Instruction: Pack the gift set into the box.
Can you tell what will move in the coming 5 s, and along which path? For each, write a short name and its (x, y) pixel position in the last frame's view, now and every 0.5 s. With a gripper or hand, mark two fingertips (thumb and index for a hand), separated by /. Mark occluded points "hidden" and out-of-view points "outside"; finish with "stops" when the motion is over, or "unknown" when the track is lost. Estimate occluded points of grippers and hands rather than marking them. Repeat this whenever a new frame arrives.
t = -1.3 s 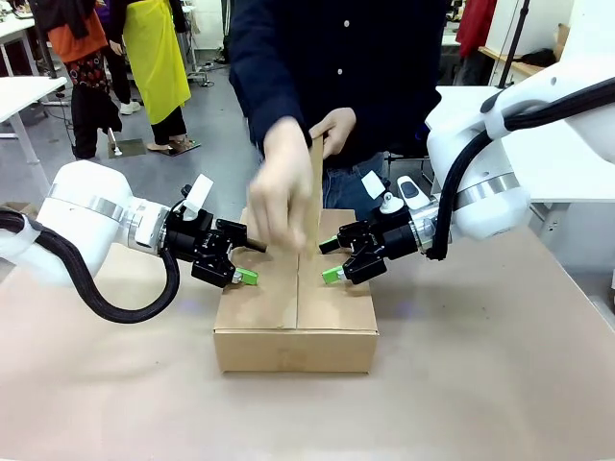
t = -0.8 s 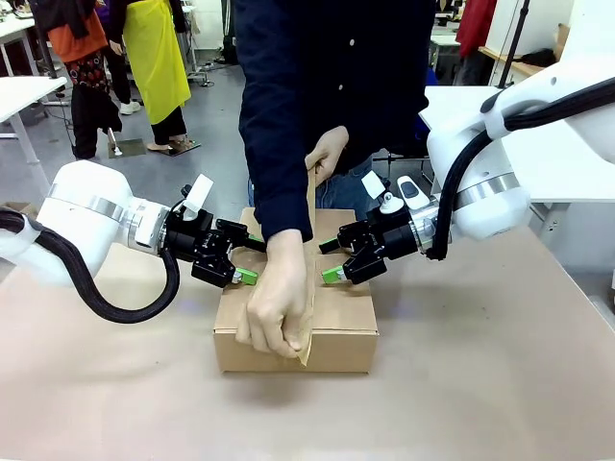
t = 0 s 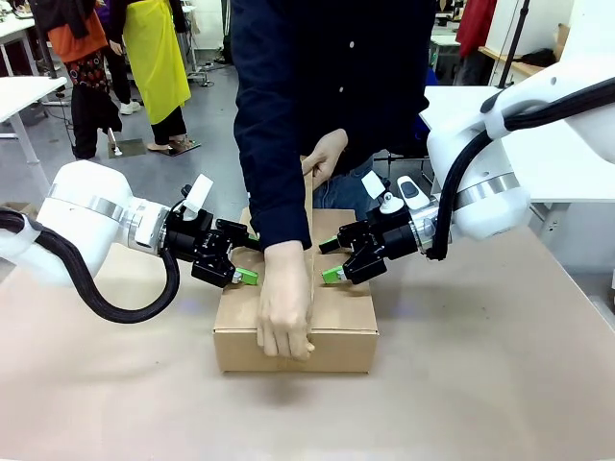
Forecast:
brown tape roll: (303, 175) (302, 174) (301, 174) (301, 174) (303, 183) (307, 201) (325, 206) (351, 205) (362, 215) hidden hidden
hand on the left: (313, 348)/(304, 360) (337, 314)/(309, 348) (333, 265)/(313, 322) (326, 231)/(311, 284) (324, 210)/(310, 257) (323, 192)/(311, 232) (312, 192)/(303, 219) (295, 207)/(287, 220) (317, 194)/(321, 206) outside outside
hand on the right: (300, 173)/(312, 189) (297, 174)/(311, 189) (295, 174)/(311, 189) (296, 174)/(312, 190) (302, 179)/(315, 196) (310, 197)/(318, 208) (319, 193)/(333, 209) (337, 189)/(357, 206) (351, 208)/(364, 219) (351, 207)/(361, 221) (357, 215)/(366, 226)
robot's left gripper: (258, 282)/(268, 249) (258, 282)/(268, 249) (258, 282)/(268, 249) (258, 282)/(268, 249) (258, 282)/(268, 250) (258, 282)/(268, 250) (258, 282)/(268, 249) (258, 282)/(268, 249) (258, 282)/(268, 249) (256, 277)/(268, 246) (130, 208)/(158, 200)
robot's right gripper: (321, 251)/(323, 276) (321, 251)/(323, 276) (321, 251)/(323, 276) (321, 251)/(323, 276) (321, 251)/(323, 276) (321, 252)/(323, 276) (321, 251)/(323, 276) (321, 251)/(323, 276) (321, 251)/(323, 276) (322, 248)/(325, 273) (452, 236)/(466, 238)

